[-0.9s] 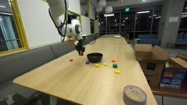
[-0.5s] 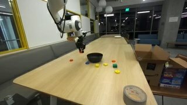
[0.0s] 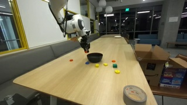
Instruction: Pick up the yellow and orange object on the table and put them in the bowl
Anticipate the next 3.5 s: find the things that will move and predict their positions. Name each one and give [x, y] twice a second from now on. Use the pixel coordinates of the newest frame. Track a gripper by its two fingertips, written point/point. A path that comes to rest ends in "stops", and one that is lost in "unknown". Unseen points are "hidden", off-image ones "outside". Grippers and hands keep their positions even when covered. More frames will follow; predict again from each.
small orange block: [86, 52] [89, 55] [91, 56] hidden hidden hidden hidden hidden
gripper: [88, 52]/[86, 52] [91, 56]/[89, 55] [93, 57]/[91, 57] [95, 56]/[91, 56] [94, 57]/[89, 56] [92, 48]/[87, 48] [89, 46]/[82, 47] [85, 45]/[74, 45]

